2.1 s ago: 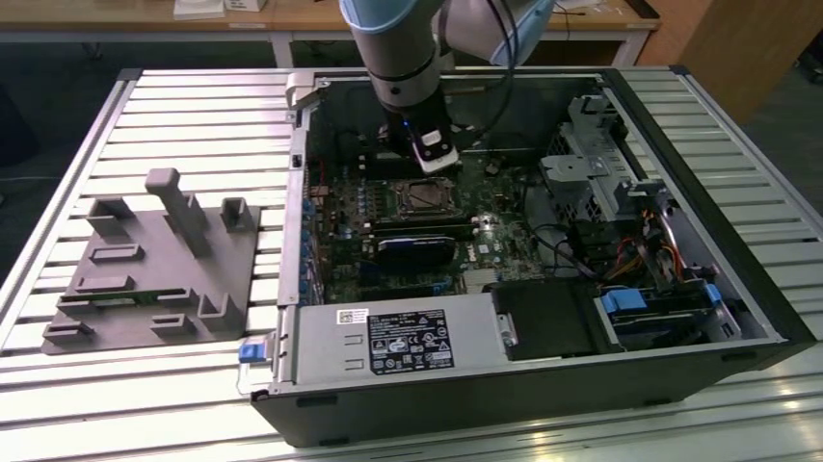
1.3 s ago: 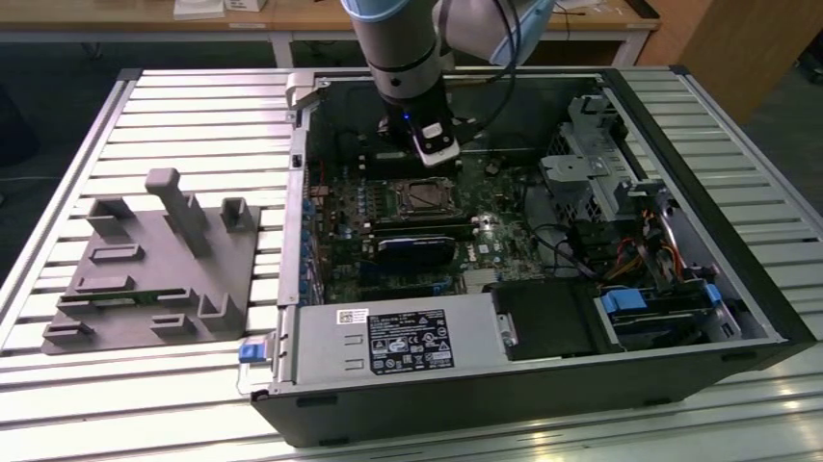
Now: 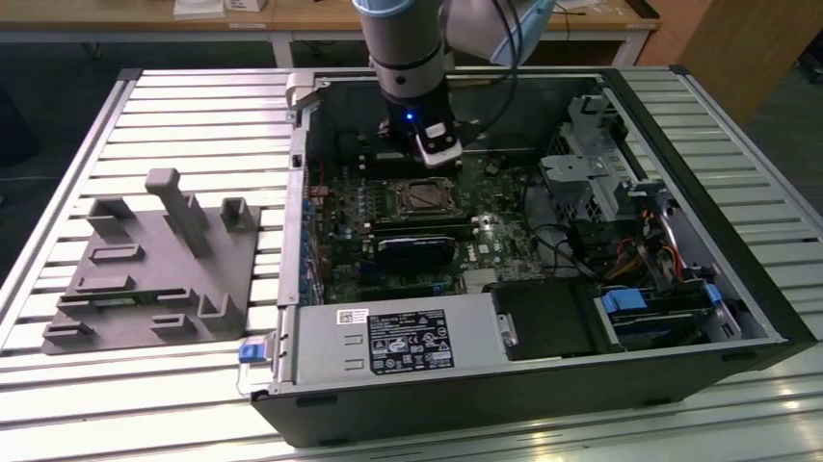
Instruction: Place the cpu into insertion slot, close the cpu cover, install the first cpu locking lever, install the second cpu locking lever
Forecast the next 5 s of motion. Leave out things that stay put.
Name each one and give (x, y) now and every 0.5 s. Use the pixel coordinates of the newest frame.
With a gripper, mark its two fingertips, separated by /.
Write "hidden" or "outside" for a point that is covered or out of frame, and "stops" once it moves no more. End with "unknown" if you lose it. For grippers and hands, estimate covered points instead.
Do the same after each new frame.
gripper: (432, 174)/(432, 174) (431, 179)/(431, 179) (430, 184)/(430, 184) (430, 188)/(430, 188) (430, 193)/(430, 193) (430, 197)/(430, 196) (431, 197)/(430, 197) (431, 197)/(430, 197) stops

